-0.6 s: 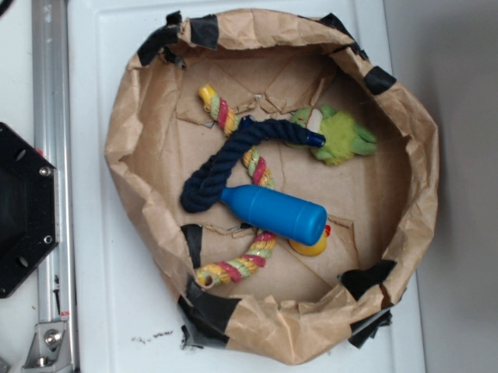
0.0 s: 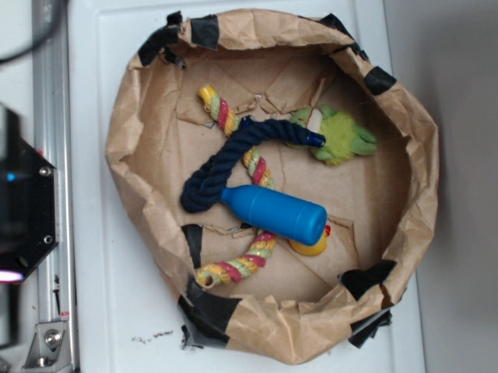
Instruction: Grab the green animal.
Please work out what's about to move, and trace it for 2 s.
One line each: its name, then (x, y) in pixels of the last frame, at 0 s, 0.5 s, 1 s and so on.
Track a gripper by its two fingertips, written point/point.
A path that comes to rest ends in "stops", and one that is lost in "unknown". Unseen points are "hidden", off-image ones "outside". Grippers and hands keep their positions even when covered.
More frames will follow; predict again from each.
black robot gripper: outside (249, 227)/(249, 169) (275, 206)/(278, 151) (309, 181)/(313, 129) (328, 166)/(335, 115)

